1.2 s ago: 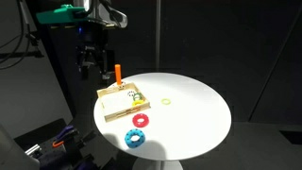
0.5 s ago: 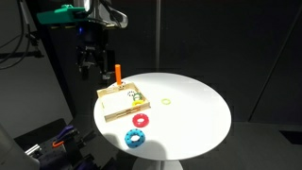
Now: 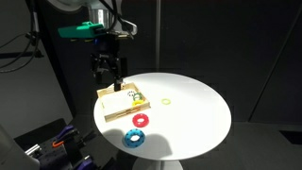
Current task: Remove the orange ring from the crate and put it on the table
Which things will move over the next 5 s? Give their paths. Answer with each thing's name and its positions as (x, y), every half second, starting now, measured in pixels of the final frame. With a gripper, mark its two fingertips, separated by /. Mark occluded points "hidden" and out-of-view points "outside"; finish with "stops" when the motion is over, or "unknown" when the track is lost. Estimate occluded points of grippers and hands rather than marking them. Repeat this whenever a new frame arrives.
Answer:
gripper: (116, 92)/(99, 86) (131, 91)/(115, 87) (137, 94)/(124, 90) (138, 96)/(127, 91) (137, 96)/(128, 91) (137, 96)/(128, 91) (139, 95)/(131, 89) (135, 98)/(127, 91) (137, 102)/(128, 97) stops

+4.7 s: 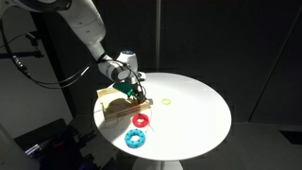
orange ring: (138, 103) (137, 102) (139, 98) (141, 95) (144, 93) (145, 101) (139, 110) (134, 118) (133, 119) stops
gripper: (139, 103)/(130, 98) (137, 103)/(131, 99) (136, 101)/(134, 99) (139, 94)/(138, 94) (141, 91)/(140, 90) (142, 101)/(141, 100) (136, 109)/(135, 108) (135, 114)/(131, 112) (137, 113)/(128, 107) (134, 103)/(125, 97) (132, 88)/(121, 82)

